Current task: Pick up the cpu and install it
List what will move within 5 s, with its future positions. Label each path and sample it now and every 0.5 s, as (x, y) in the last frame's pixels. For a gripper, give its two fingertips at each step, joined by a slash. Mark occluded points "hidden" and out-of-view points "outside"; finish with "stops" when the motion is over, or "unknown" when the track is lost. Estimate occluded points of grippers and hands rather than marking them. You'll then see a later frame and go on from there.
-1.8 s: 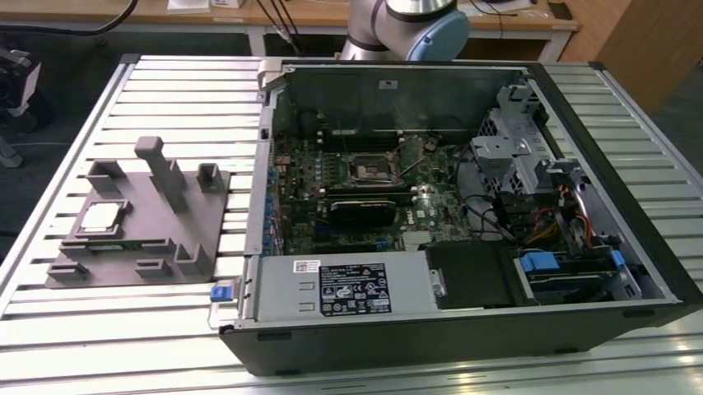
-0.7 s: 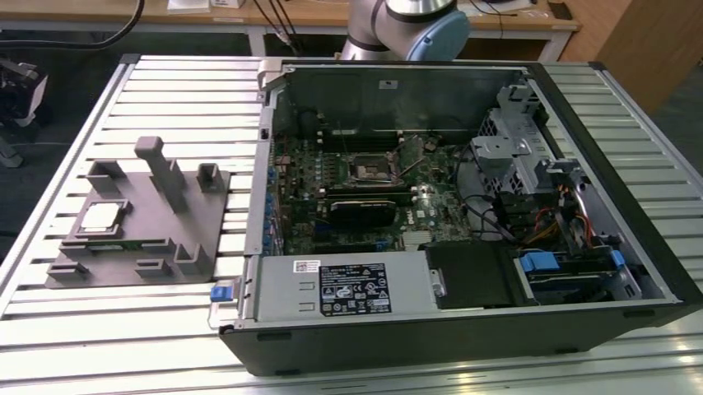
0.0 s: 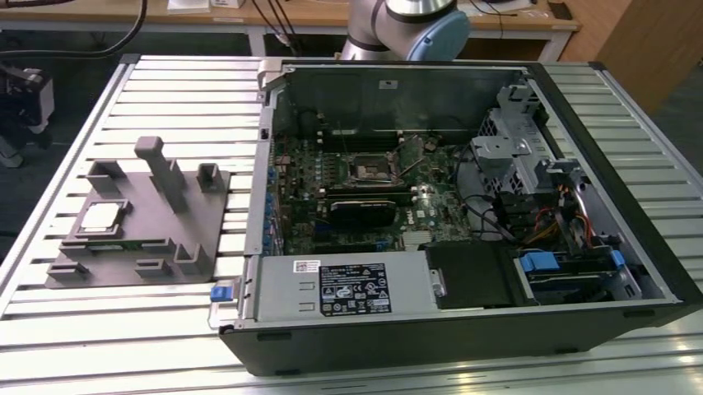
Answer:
gripper: (53, 153)/(37, 152) (62, 156)/(26, 155) (66, 159)/(16, 156) (70, 164)/(20, 162) (75, 169)/(26, 167) (79, 174)/(30, 172) (84, 178)/(36, 176) (87, 182)/(40, 180) stops

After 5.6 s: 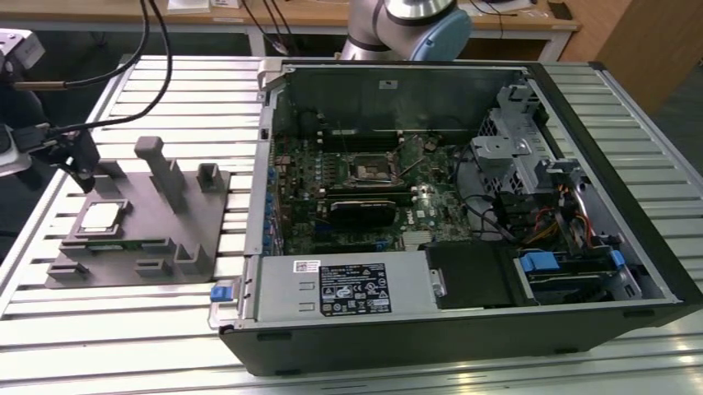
gripper: (93, 192)/(46, 190) (101, 197)/(55, 196) (104, 200)/(58, 200) (107, 203)/(61, 203) (109, 205)/(63, 207) (112, 209)/(67, 210) (115, 211)/(70, 213) (118, 215)/(74, 217) (120, 217)/(77, 219) stops

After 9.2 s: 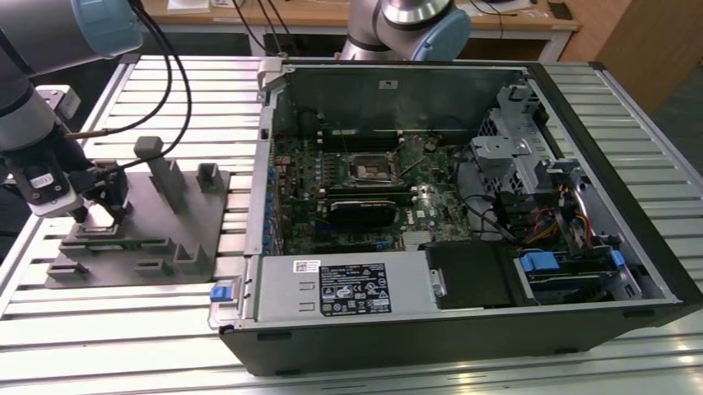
silver square CPU: (100, 216) (98, 214) (97, 212) (95, 210) (94, 208) (93, 207) (92, 206) (90, 204) (89, 203) (87, 201) (84, 198)
gripper: (122, 222)/(91, 223) (121, 220)/(90, 221) (119, 218)/(88, 219) (118, 216)/(86, 218) (118, 216)/(86, 217) (117, 214)/(85, 216) (116, 213)/(84, 214) (115, 211)/(83, 212) (113, 209)/(81, 210) (112, 207)/(79, 208) (109, 204)/(77, 205)

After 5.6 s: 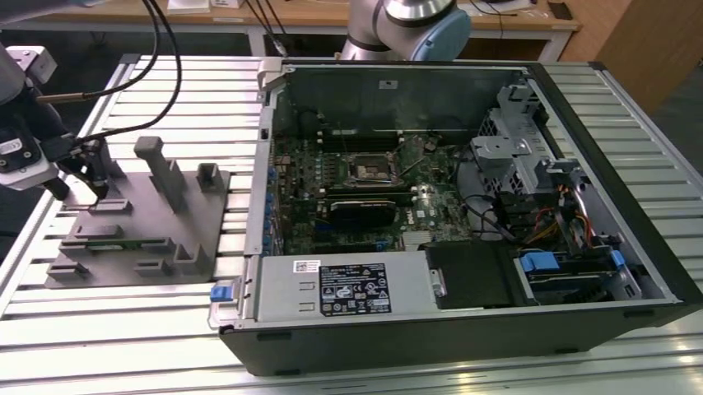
silver square CPU: (81, 194) (79, 191) (77, 188) (75, 185) (73, 182) (71, 179) (69, 177) (66, 175) (64, 173) stops
gripper: (107, 200)/(74, 202) (105, 197)/(72, 198) (104, 194)/(70, 196) (102, 191)/(68, 192) (99, 187)/(65, 189) (98, 185)/(63, 187) (97, 184)/(62, 185) (95, 181)/(60, 183) (94, 180)/(59, 181) stops

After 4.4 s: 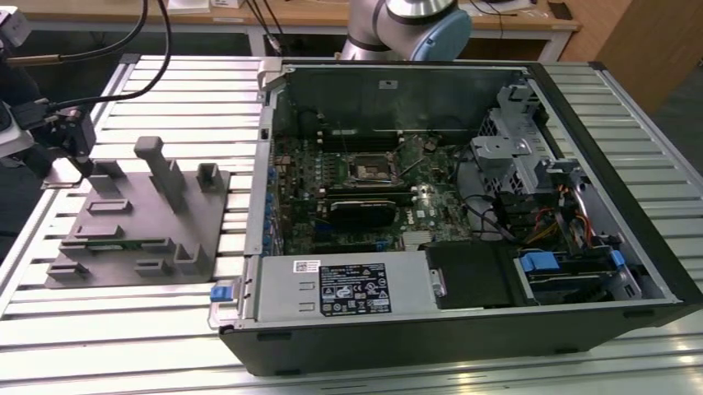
silver square CPU: (63, 172) (61, 171) (60, 169) (58, 167) (57, 165) (55, 164) (54, 162) (51, 159) (48, 155) (43, 150) (35, 141)
gripper: (93, 178)/(57, 180) (92, 177)/(56, 178) (90, 175)/(55, 177) (89, 173)/(53, 174) (87, 171)/(51, 173) (86, 170)/(50, 171) (85, 168)/(48, 169) (83, 166)/(46, 167) (81, 163)/(44, 164) (77, 157)/(38, 158) (71, 149)/(32, 150)

